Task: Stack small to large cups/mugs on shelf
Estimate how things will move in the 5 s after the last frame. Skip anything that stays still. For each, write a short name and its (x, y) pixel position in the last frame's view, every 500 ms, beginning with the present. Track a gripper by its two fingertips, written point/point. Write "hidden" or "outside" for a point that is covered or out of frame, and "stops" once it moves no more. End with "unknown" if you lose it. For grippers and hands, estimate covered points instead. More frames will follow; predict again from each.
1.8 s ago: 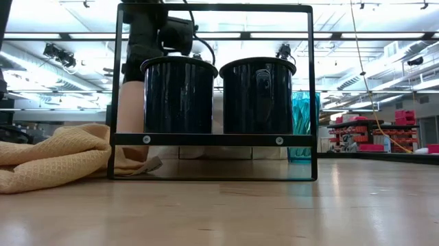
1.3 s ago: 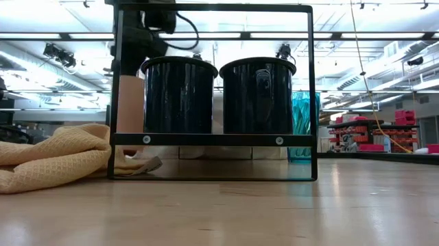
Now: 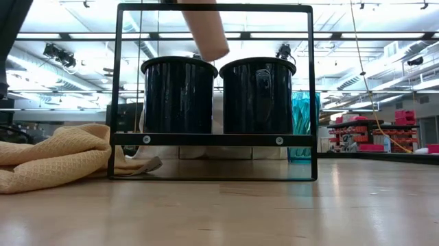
pink tumbler cup: (204, 23) (235, 26) (252, 38) (254, 54) (251, 79) (243, 94) (240, 96) (239, 96) (237, 103) (238, 105) (239, 107)
robot's left gripper: (194, 12)/(194, 12) (220, 15)/(220, 15) (238, 28)/(238, 28) (241, 44)/(241, 44) (238, 65)/(238, 65) (236, 73)/(236, 73) (232, 74)/(232, 74) (232, 74)/(232, 74) (234, 82)/(234, 82) stops

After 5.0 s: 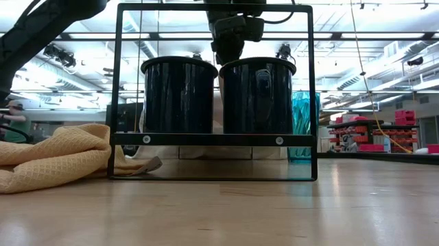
robot's left gripper: (236, 82)/(236, 82) (236, 83)/(237, 81) (236, 84)/(237, 81) (234, 82)/(235, 77) (244, 51)/(247, 42) outside outside outside outside outside outside

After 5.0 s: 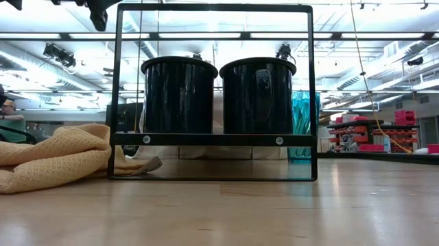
robot's left gripper: outside (134, 15)/(132, 7) (118, 16)/(116, 9) (114, 29)/(111, 22) (116, 40)/(113, 35) (114, 56)/(111, 52) (115, 50)/(110, 45) (114, 39)/(110, 32) stops
robot's right gripper: outside outside outside outside outside outside outside (277, 12)/(277, 19) (263, 36)/(261, 44) (286, 66)/(285, 72) (287, 83)/(286, 89)

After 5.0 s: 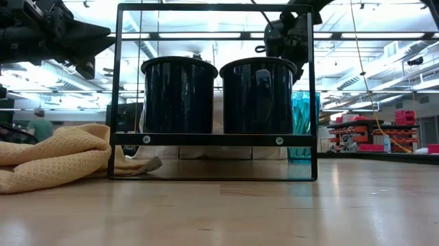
teal translucent cup: (300, 126) (300, 126) (300, 126) (302, 126) (303, 119) (288, 97) (280, 85) (277, 84) hidden hidden hidden
robot's right gripper: (287, 83)/(286, 89) (289, 89)/(288, 95) (290, 89)/(289, 96) (301, 108)/(300, 115) (297, 114)/(297, 114) (288, 92)/(288, 92) (289, 75)/(289, 75) (283, 77)/(283, 77) (281, 85)/(281, 85) (273, 85)/(273, 85) (268, 83)/(268, 84)

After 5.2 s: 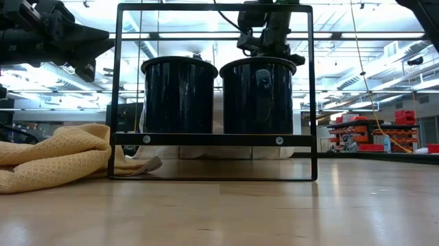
robot's right gripper: (265, 86)/(265, 86) (255, 91)/(256, 91) (255, 92)/(256, 92) (252, 94)/(253, 94) (250, 95)/(250, 95) (248, 94)/(249, 95) (251, 98)/(251, 98) (246, 98)/(246, 99) (242, 99)/(245, 100) (237, 97)/(244, 99) (235, 95)/(245, 99)

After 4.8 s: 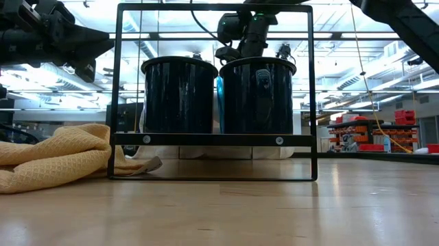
robot's right gripper: (235, 96)/(245, 99) (238, 88)/(248, 92) (240, 81)/(250, 85) (243, 54)/(252, 59) outside outside outside (314, 3)/(314, 4) (309, 16)/(309, 16) (309, 24)/(309, 24) (301, 31)/(301, 31)

